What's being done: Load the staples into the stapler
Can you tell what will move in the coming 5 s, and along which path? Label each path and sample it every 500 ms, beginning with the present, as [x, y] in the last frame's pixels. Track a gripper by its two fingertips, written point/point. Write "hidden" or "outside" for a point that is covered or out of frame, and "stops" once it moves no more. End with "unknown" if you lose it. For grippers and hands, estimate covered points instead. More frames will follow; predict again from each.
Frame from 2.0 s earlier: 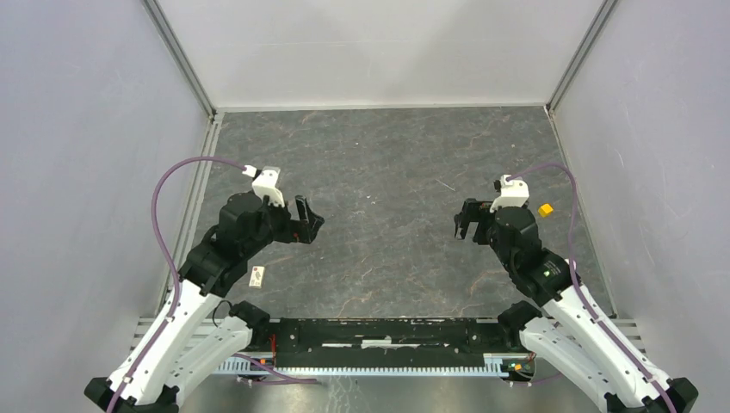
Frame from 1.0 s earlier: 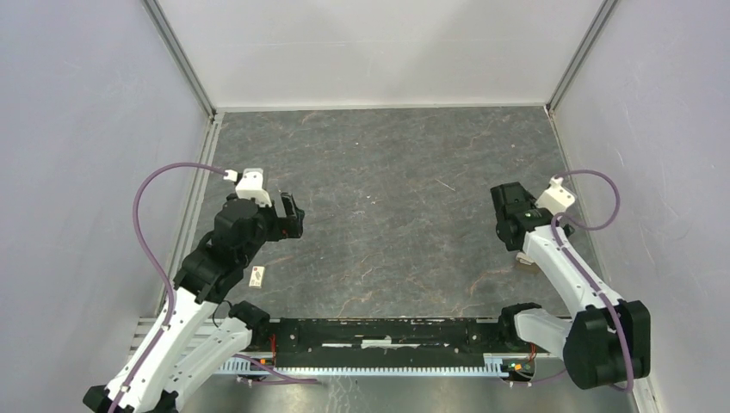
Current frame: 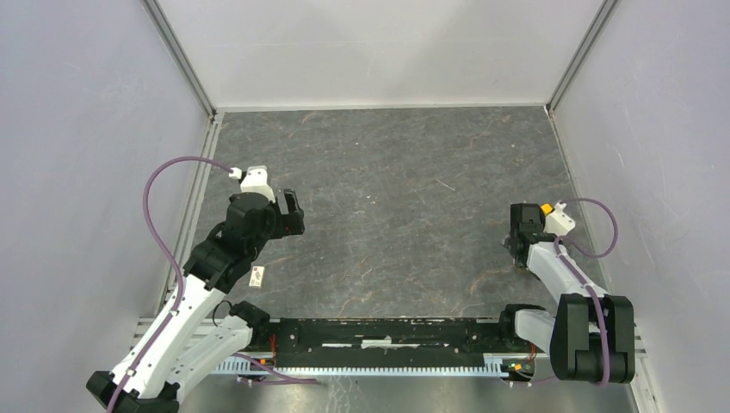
brown and beige stapler: [522, 261] [491, 254] [474, 250] [470, 250] [470, 250] [470, 259] hidden [455, 253] [410, 251] [392, 244] [387, 245]
robot's left gripper: [267, 215]/[301, 211] [263, 221]/[296, 212] [273, 223]/[305, 216] [277, 224]/[309, 218] [283, 224]/[314, 220] [282, 224]/[313, 220] [283, 224]/[313, 220] [289, 226]/[316, 223] [326, 227]/[345, 223] [360, 237]/[377, 232] [375, 241]/[388, 238]
robot's right gripper: [516, 248]/[539, 269] [491, 238]/[508, 248] [426, 236]/[444, 235] [445, 231]/[471, 226] [441, 242]/[468, 233] [445, 262]/[473, 256] [452, 264]/[475, 261] [449, 260]/[459, 259] [404, 254]/[411, 251] [384, 245]/[391, 241] [379, 245]/[386, 241]

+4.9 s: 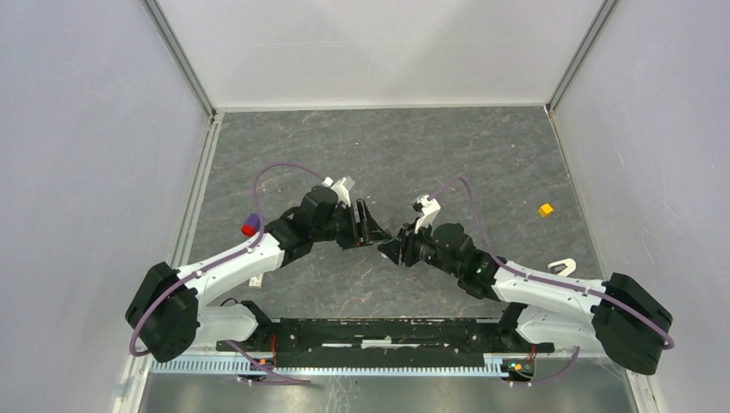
brown and beige stapler: [388, 245] [384, 243] [381, 249] [378, 255] [376, 256] [379, 253] [379, 251] [376, 251] [377, 250] stops
robot's left gripper: [374, 241]/[388, 237] [377, 239]/[383, 238] [372, 227]/[376, 231] [378, 250]/[380, 256] stops
robot's right gripper: [379, 245]/[386, 241] [376, 249]/[392, 235] [391, 261]/[396, 244] [389, 275]/[386, 259] [383, 280]/[378, 260] [381, 262]/[380, 243] [381, 256]/[380, 249] stops

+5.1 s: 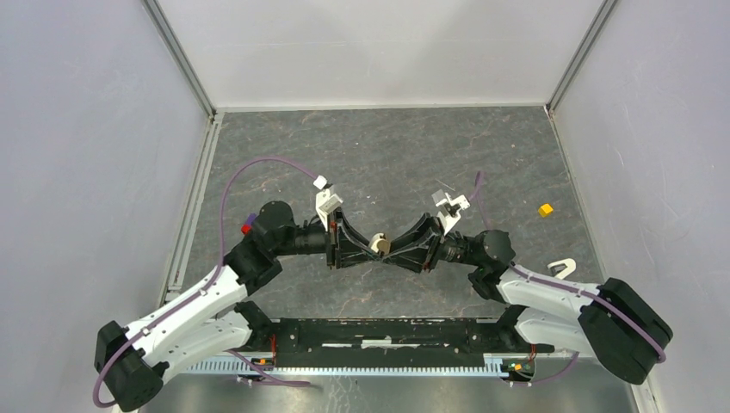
brown and beige stapler: [380, 245] [370, 231] [366, 222] [365, 223] [363, 232] [360, 242] [364, 229] [363, 229] [363, 235] [364, 240] [363, 251]
robot's left gripper: [378, 249]/[379, 255] [367, 231]/[371, 235] [363, 226]/[368, 229] [363, 228]/[367, 230] [358, 239]/[363, 241] [354, 248]/[359, 250] [360, 232]/[365, 234] [360, 234]/[365, 235] [360, 234]/[365, 235] [357, 246]/[362, 248] [354, 265]/[359, 267]
robot's right gripper: [381, 256]/[380, 248] [373, 254]/[381, 232] [370, 235]/[383, 215] [372, 228]/[383, 215] [379, 227]/[388, 217] [381, 234]/[391, 221] [367, 256]/[380, 232] [359, 241]/[374, 221] [366, 231]/[375, 221] [368, 235]/[372, 227] [370, 253]/[372, 246]

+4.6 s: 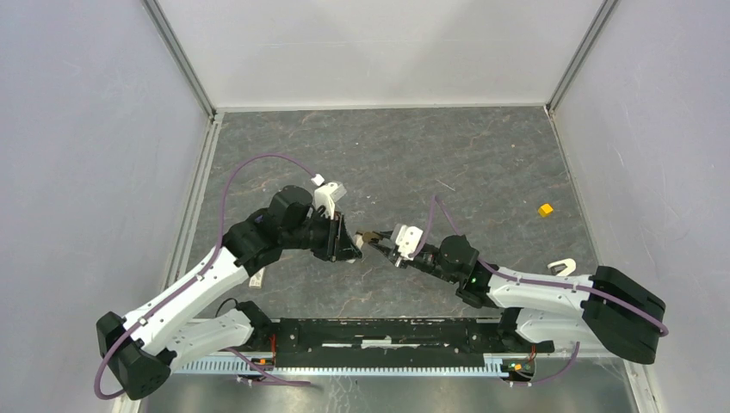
brown and beige stapler: [364, 242] [363, 254] [365, 256] [370, 224] [375, 213] [378, 214] [367, 212] [356, 190] stops
robot's left gripper: [356, 253]/[361, 255] [353, 265]/[358, 267] [340, 229]/[360, 239] [338, 219]/[365, 226] [350, 203]/[374, 204] [365, 201]/[371, 200] [356, 199]/[362, 199] [347, 174]/[353, 174] [354, 174]/[360, 175] [350, 175]/[368, 178] [336, 153]/[366, 159]
robot's right gripper: [369, 240]/[372, 232] [370, 254]/[371, 246] [375, 255]/[377, 247] [371, 229]/[376, 227] [372, 223]/[377, 221] [376, 225]/[381, 224] [377, 234]/[394, 227] [404, 238]/[431, 231] [412, 238]/[441, 232] [413, 236]/[442, 230] [460, 217]/[488, 236]

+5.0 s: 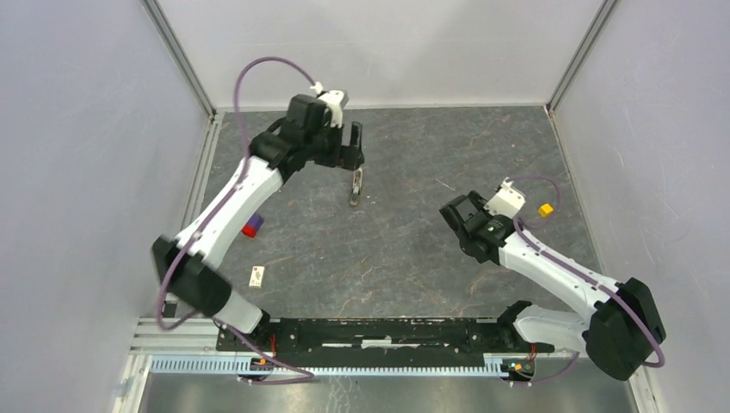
white stapler: [561, 269] hidden hidden hidden hidden [425, 226] [406, 223] [385, 217] [385, 212] [388, 214] [385, 224]
robot's left gripper: [333, 154]/[363, 160] [304, 217]/[333, 226] [302, 224]/[331, 233] [300, 223]/[330, 232] [294, 220]/[324, 228] [330, 216]/[352, 219] [350, 222]/[366, 213] [365, 213]/[373, 199] [376, 210]/[381, 201] [380, 206]/[381, 202] [383, 215]/[386, 215]
robot's right gripper: [466, 217]/[494, 237] [542, 234]/[560, 262] [555, 259]/[572, 287] [552, 256]/[565, 274] [512, 234]/[524, 242] [439, 223]/[448, 221] [397, 227]/[405, 220] [381, 223]/[390, 214] [381, 219]/[390, 211] [372, 229]/[395, 210] [386, 231]/[405, 209]

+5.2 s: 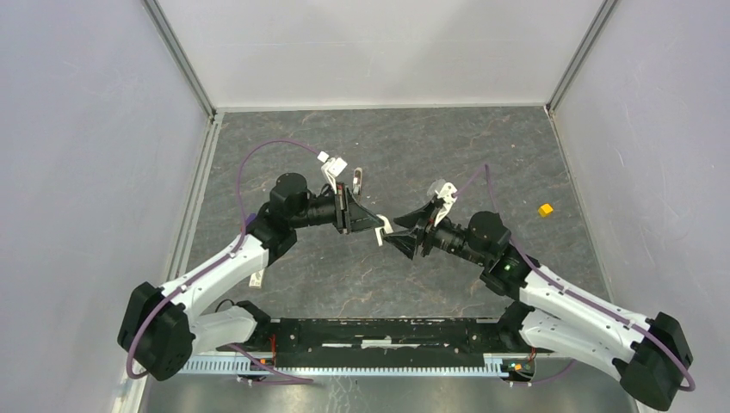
white stapler: [382, 229] [380, 238] [380, 238] [381, 233] [382, 228] [383, 225] [384, 232] [387, 234] [384, 222] [384, 197] [384, 196]
robot's left gripper: [380, 220]/[383, 222] [379, 230]/[381, 233] [378, 228]/[380, 235] [378, 222]/[381, 234] [379, 225]/[381, 234] [382, 227]/[382, 229] [375, 233]/[377, 237] [373, 234]/[374, 239] [371, 227]/[373, 231] [374, 205]/[376, 207] [373, 205]/[375, 207]
robot's right gripper: [384, 235]/[393, 221] [378, 248]/[382, 235] [378, 251]/[379, 247] [378, 245]/[378, 240] [379, 240]/[380, 235] [380, 238]/[381, 233] [390, 244]/[390, 239] [399, 240]/[399, 234] [405, 234]/[411, 216] [407, 222]/[412, 207] [387, 207]/[388, 195]

